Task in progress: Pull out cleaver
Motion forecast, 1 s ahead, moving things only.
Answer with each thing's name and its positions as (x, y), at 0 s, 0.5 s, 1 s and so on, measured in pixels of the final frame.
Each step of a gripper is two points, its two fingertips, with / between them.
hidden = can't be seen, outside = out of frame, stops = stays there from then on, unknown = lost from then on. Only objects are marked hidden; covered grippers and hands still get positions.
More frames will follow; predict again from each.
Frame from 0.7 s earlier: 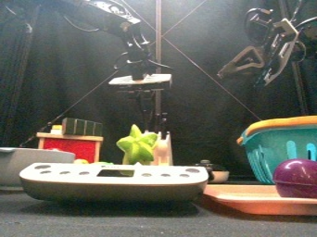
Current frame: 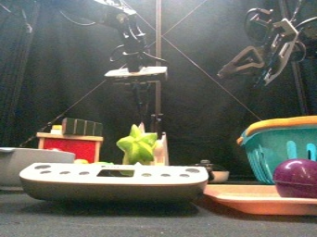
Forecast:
toy cleaver with black handle: (143, 130) (138, 119) (134, 100)
left gripper: (140, 117)/(145, 117) (136, 105)/(141, 105) (132, 86)/(137, 86)

